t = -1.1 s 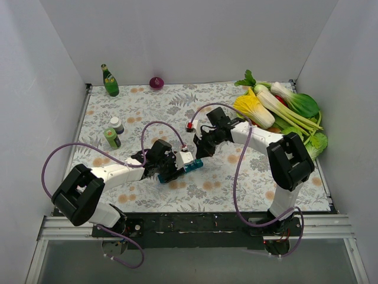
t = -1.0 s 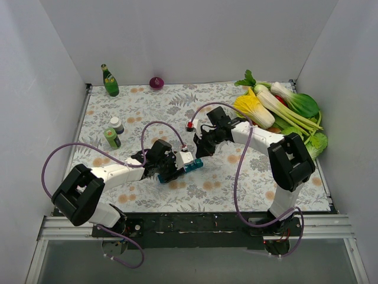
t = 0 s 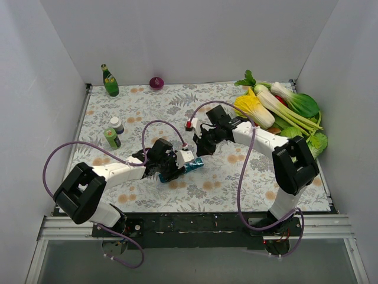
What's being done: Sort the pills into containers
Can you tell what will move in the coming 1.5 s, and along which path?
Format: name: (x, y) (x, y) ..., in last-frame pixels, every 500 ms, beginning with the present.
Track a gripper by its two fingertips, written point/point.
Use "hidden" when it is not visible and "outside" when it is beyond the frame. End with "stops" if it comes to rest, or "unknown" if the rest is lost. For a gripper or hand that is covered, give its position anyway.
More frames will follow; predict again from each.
left gripper: (177, 176)/(173, 169) (178, 176)/(173, 169) (177, 166)/(170, 159) (177, 142)/(161, 133)
right gripper: (197, 156)/(200, 156) (200, 159)/(203, 159) (216, 155)/(215, 152) (253, 141)/(244, 127)

